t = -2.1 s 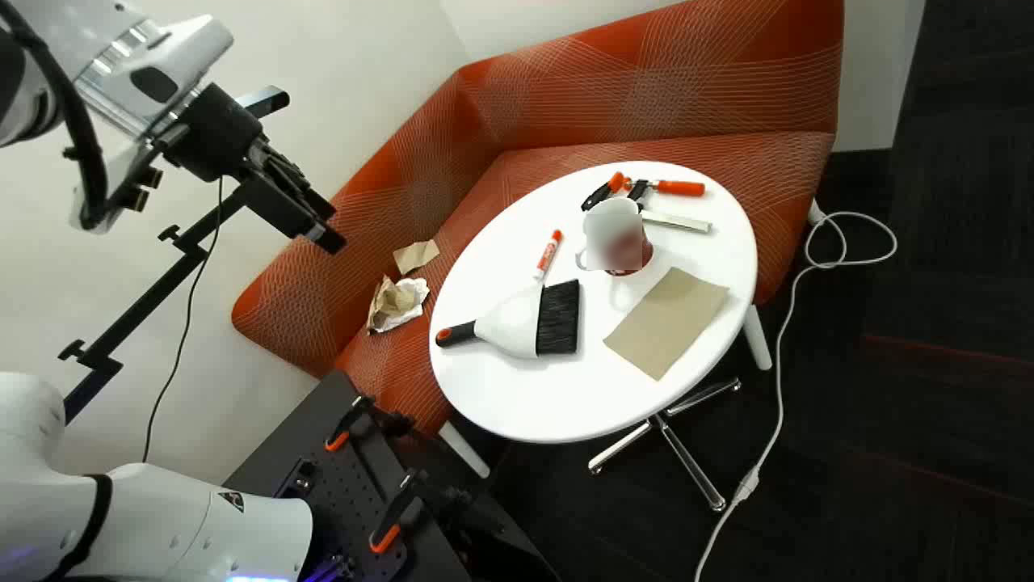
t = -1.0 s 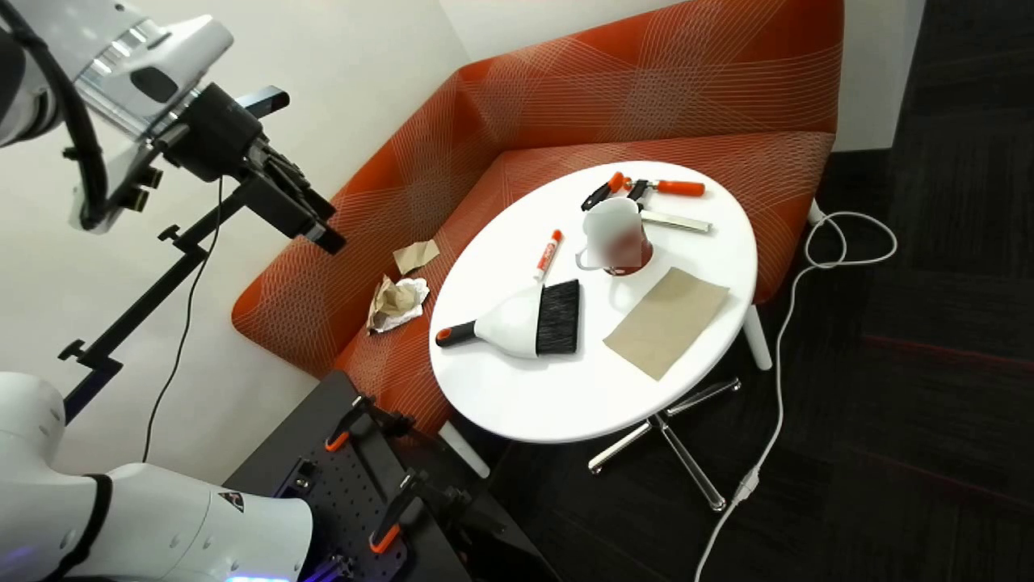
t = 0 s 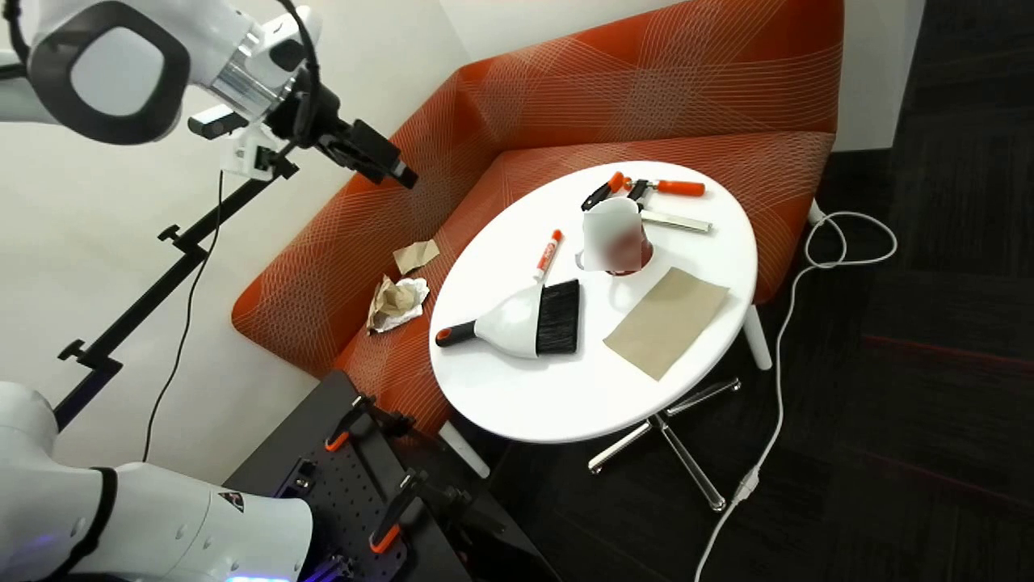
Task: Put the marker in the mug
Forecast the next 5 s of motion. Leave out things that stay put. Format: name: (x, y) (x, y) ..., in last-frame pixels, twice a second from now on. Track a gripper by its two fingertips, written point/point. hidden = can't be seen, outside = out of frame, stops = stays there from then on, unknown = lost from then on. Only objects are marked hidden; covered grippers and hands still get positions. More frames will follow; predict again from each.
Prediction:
gripper: (414, 182)/(384, 179) (475, 198)/(436, 197) (515, 214)/(476, 212) (527, 224)/(488, 221) (533, 225)/(494, 226) (547, 228)/(508, 233) (560, 230)/(521, 235) (567, 236)/(529, 240) (572, 241)/(534, 244) (568, 247)/(547, 248) (561, 239)/(553, 239)

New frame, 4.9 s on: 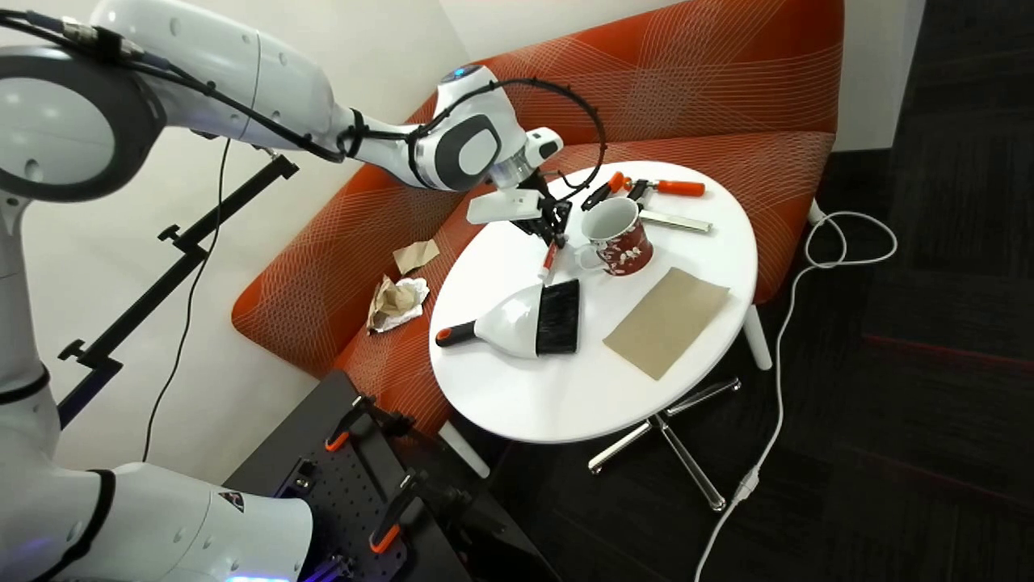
red and white marker: (551, 257) (536, 213) (518, 192) (499, 173) (493, 157) (528, 141) (541, 144) (556, 149) (580, 151) (597, 159) (606, 176)
gripper: (562, 245)/(555, 245) (548, 202)/(540, 203) (520, 158)/(512, 160) (500, 147)/(493, 149) (506, 143)/(498, 145) (542, 124)/(535, 127) (553, 129)/(549, 131) (567, 134)/(565, 134) (590, 139)/(590, 138) (610, 147)/(612, 143) (616, 167)/(620, 162)

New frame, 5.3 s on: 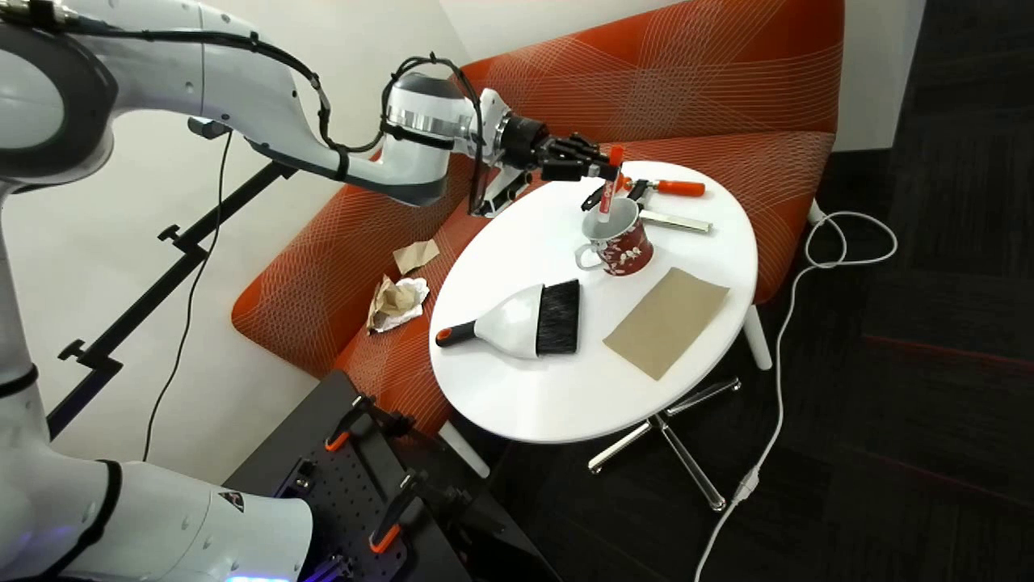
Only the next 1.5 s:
red and white marker: (611, 184) (612, 204) (622, 228) (622, 228)
gripper: (616, 175)/(620, 171) (616, 192)/(619, 187) (610, 200)/(622, 186) (588, 164)/(606, 142)

